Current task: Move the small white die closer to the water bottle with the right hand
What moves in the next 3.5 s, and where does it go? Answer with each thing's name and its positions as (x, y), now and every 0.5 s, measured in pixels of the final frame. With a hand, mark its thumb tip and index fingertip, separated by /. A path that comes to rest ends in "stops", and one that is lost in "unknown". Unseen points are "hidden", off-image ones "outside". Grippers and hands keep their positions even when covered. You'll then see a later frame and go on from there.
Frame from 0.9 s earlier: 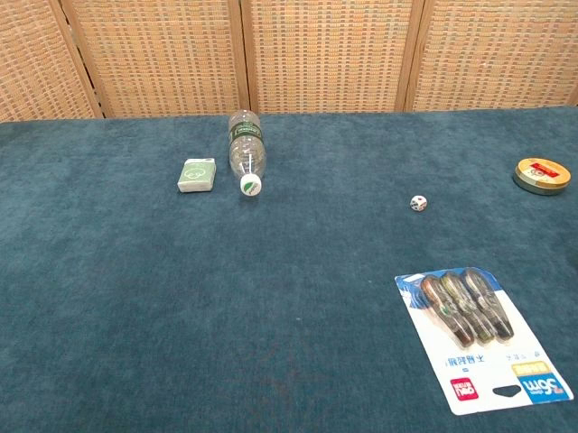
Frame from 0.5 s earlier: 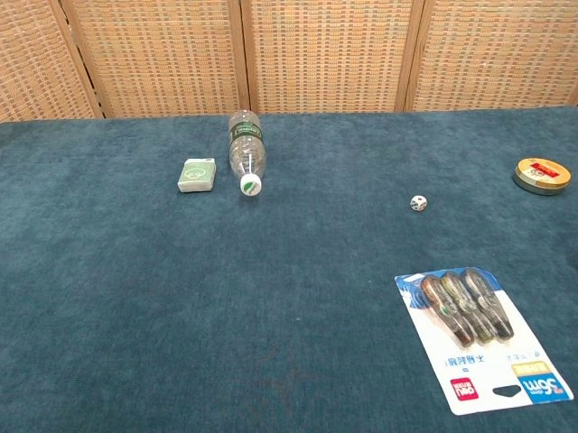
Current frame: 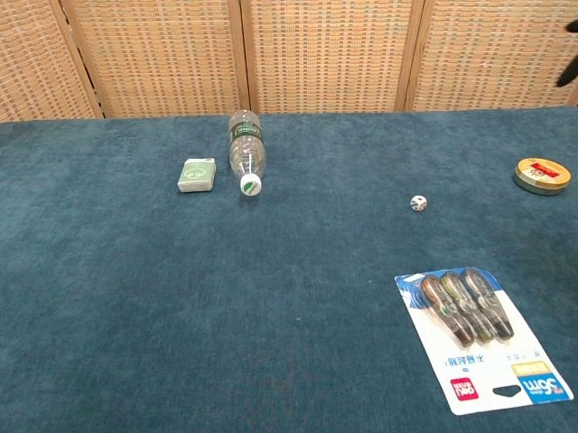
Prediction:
small white die: (418, 203) (418, 203) (418, 203) (418, 203) (420, 200) (424, 142) (470, 36) (340, 161)
five-fingered robot hand: (576, 110)/(559, 85) (440, 177)/(422, 151) (425, 199)/(408, 179) (425, 211)/(414, 195) (420, 206)/(415, 195) (426, 147)/(418, 135) (472, 41)/(462, 28) (495, 41)/(471, 0)

